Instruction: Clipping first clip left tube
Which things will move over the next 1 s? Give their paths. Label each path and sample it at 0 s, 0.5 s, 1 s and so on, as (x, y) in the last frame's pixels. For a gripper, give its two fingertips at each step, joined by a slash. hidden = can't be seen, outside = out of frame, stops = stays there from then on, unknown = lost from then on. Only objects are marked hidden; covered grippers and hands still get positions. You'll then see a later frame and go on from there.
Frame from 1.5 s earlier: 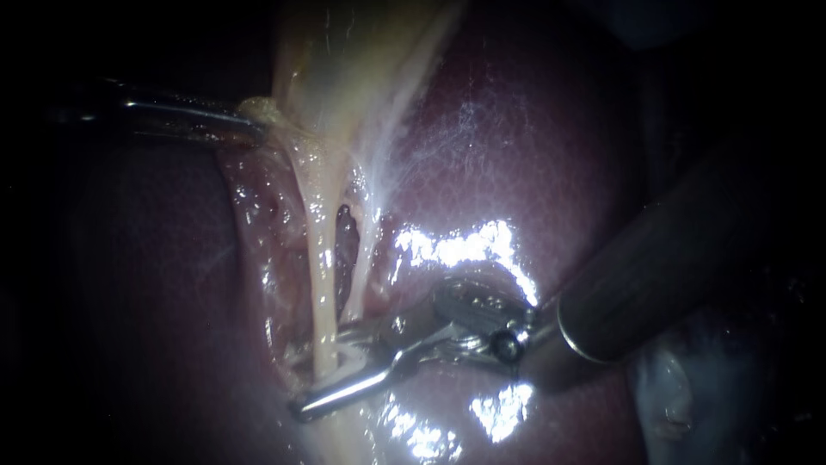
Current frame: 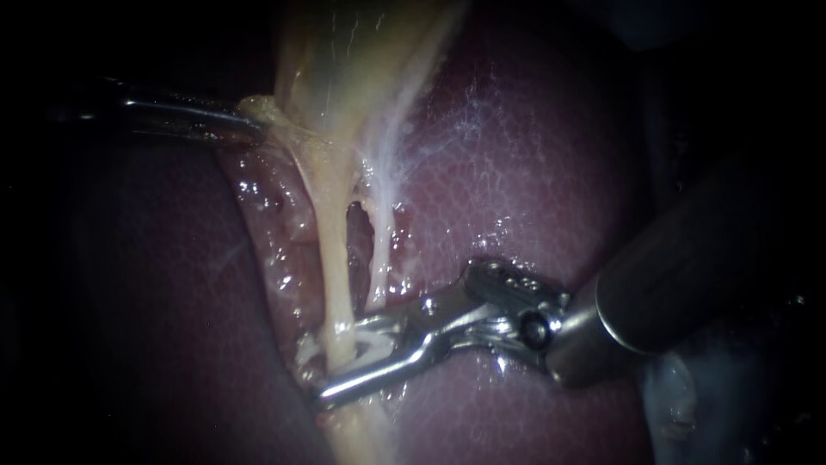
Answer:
white surgical clip: (346, 349) (339, 369) (341, 357)
right gripper: (316, 400)/(303, 345) (316, 421)/(292, 362) (314, 398)/(293, 349)

